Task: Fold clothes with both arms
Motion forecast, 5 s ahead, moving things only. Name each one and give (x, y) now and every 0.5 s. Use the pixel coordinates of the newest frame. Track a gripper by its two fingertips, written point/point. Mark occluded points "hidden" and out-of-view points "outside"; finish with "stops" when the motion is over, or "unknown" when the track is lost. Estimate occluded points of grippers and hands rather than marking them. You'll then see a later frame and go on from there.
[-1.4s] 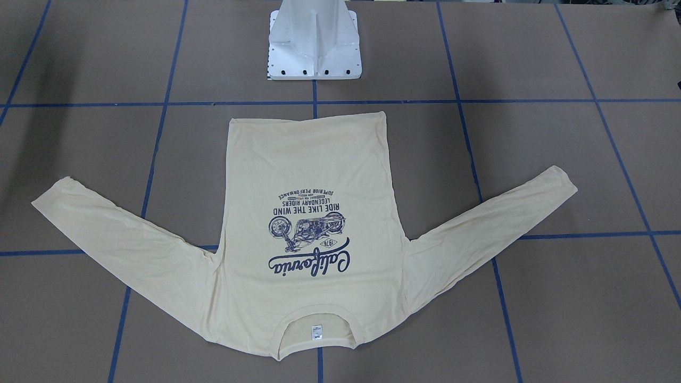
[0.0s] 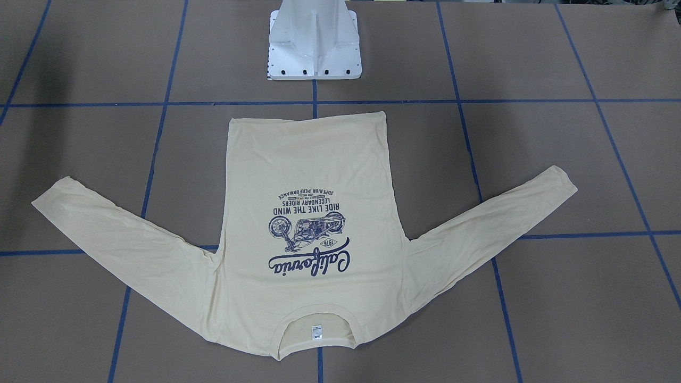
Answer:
robot's right gripper: outside outside (7, 170)/outside (60, 193)/(25, 197) (70, 191)/(40, 193) (75, 189)/(46, 190) (76, 189)/(53, 190) (66, 187)/(65, 187) (73, 173)/(72, 173) (115, 188)/(114, 188) (184, 204)/(183, 204)

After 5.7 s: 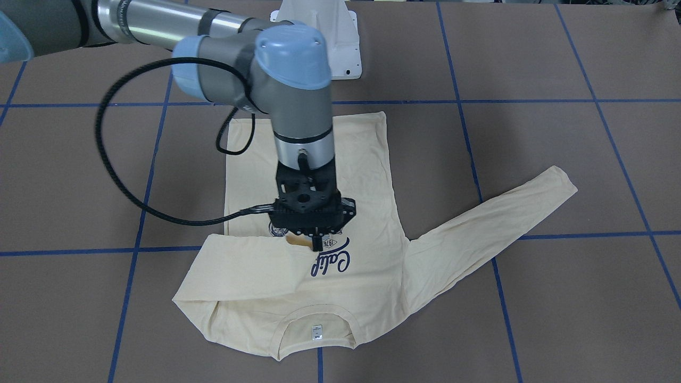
robot's left gripper: outside outside outside outside outside outside/(663, 164) (660, 179)/(617, 167) (641, 176)/(602, 168) (606, 180)/(572, 175) (583, 180)/(555, 177) (575, 182)/(550, 179)
robot's right gripper: (316, 247)/(315, 247) (382, 250)/(381, 250) (401, 240)/(401, 240) (428, 235)/(405, 235) (441, 231)/(401, 232) (381, 229)/(332, 232) (228, 228)/(174, 238) (67, 206)/(8, 223) outside outside outside

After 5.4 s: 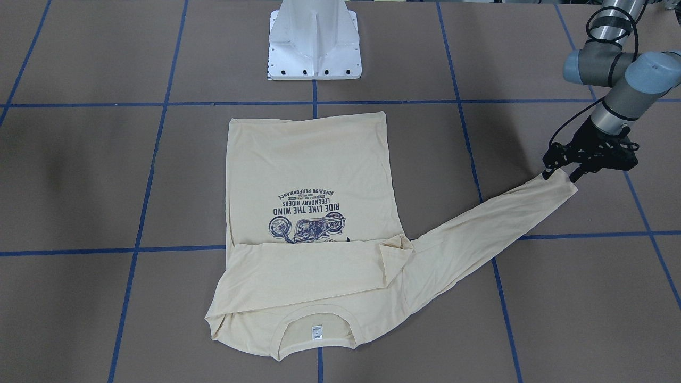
cream long-sleeve printed shirt: (334, 242) (334, 242) (333, 242) (332, 242) (330, 242) (324, 242) (319, 242) (317, 241) (316, 241) stops
robot's left gripper: (570, 181)/(545, 178) (565, 180)/(542, 177) (553, 180)/(549, 179) (546, 178)/(545, 178) (504, 194)/(503, 194) (447, 202)/(446, 202) (378, 235)/(377, 235) (299, 233)/(298, 233) (265, 236)/(264, 236) (234, 243)/(232, 243) (235, 237)/(200, 246)

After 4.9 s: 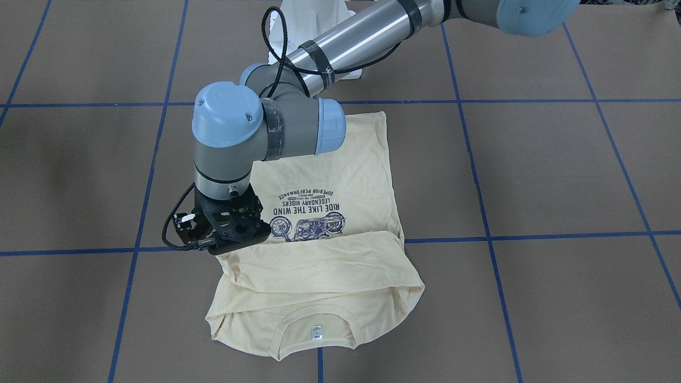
robot's left gripper: (231, 239)/(207, 245) (240, 233)/(192, 243) (282, 212)/(237, 213) (367, 177)/(328, 172) (404, 141)/(368, 132) (406, 128)/(373, 121) (400, 119)/(369, 114) (393, 122)/(368, 119) (389, 123)/(369, 120) stops
robot's right gripper: outside outside (43, 171)/outside (142, 143)/(94, 149) (208, 117)/(166, 120) (229, 107)/(191, 110) stops

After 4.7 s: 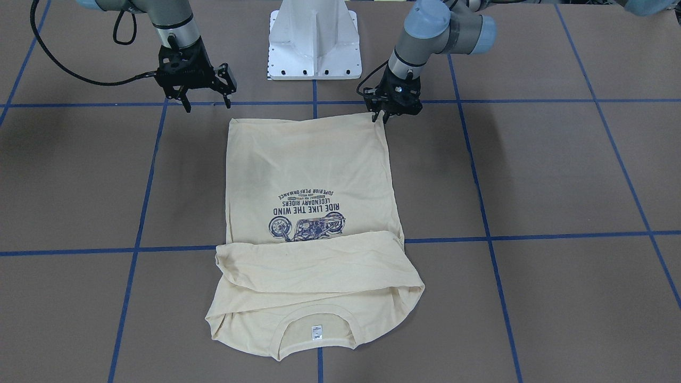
robot's left gripper: (383, 122)/(374, 121) (384, 123)/(375, 121) (380, 121)/(378, 121) (377, 118)/(376, 117) (375, 115)/(375, 115) (373, 111)/(373, 111) (372, 110)/(372, 110) (372, 106)/(372, 106) stops
robot's right gripper: (228, 108)/(191, 112) (228, 109)/(192, 112) (228, 109)/(192, 112) (230, 111)/(194, 114) (232, 115)/(197, 119) (232, 122)/(200, 125) (240, 121)/(216, 124) (242, 121)/(223, 123) (241, 121)/(228, 123) (236, 124)/(231, 125) (237, 126)/(227, 127)

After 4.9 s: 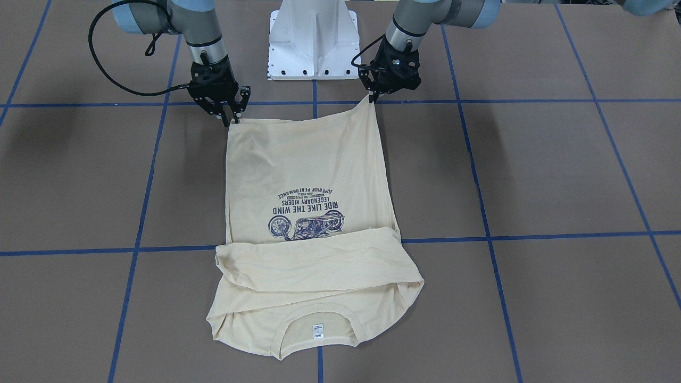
cream long-sleeve printed shirt: (311, 236) (311, 235) (311, 235) (312, 222) (314, 175) (314, 120) (316, 142) (317, 161) (318, 172) stops
robot's left gripper: (372, 102)/(371, 102) (372, 101)/(371, 101) (372, 99)/(371, 99) (371, 89)/(371, 89) (372, 42)/(372, 42) outside (378, 42)/(378, 41) (388, 85)/(388, 85) (389, 118)/(389, 118) (393, 162)/(393, 162) (400, 183)/(400, 183)
robot's right gripper: (237, 125)/(228, 126) (235, 127)/(227, 128) (232, 127)/(231, 127) (234, 112)/(234, 112) (233, 50)/(232, 50) (228, 16)/(228, 16) (232, 67)/(232, 67) (240, 121)/(240, 121) (238, 151)/(238, 151) (239, 174)/(239, 174) (230, 187)/(229, 187)

